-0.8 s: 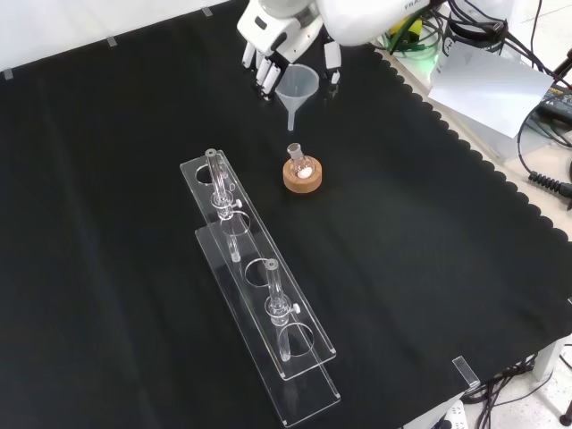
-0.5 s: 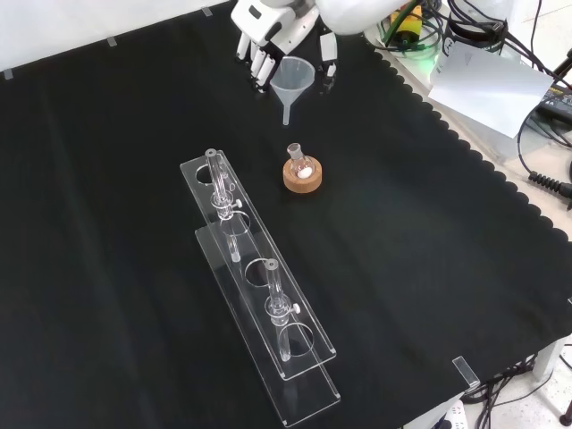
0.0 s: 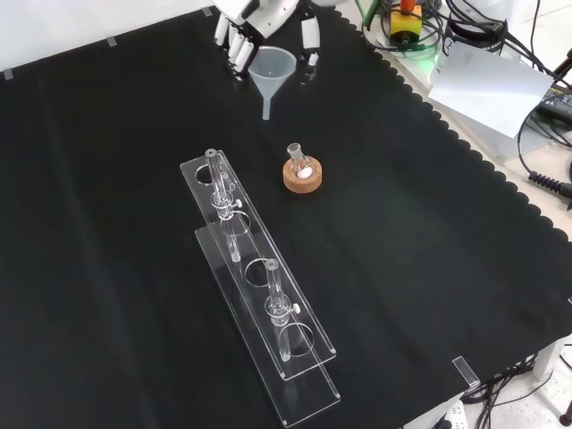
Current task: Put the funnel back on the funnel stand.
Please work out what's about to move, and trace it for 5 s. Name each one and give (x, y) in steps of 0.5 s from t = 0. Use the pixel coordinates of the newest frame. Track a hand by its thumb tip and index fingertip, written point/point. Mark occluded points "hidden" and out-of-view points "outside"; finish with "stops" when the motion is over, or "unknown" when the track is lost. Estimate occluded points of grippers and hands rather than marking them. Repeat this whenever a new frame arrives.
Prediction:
translucent plastic funnel: (271, 74) (241, 73) (220, 86) (211, 111) (207, 124) (205, 131) (200, 141) (198, 152) (203, 161) stops
white five-fingered robot hand: (306, 82)/(239, 85) (278, 81)/(206, 82) (257, 93)/(183, 97) (250, 116)/(176, 124) (246, 130)/(172, 139) (242, 139)/(170, 147) (235, 147)/(163, 157) (233, 150)/(156, 163) (242, 145)/(155, 159) (263, 121)/(177, 130) (285, 85)/(203, 84)

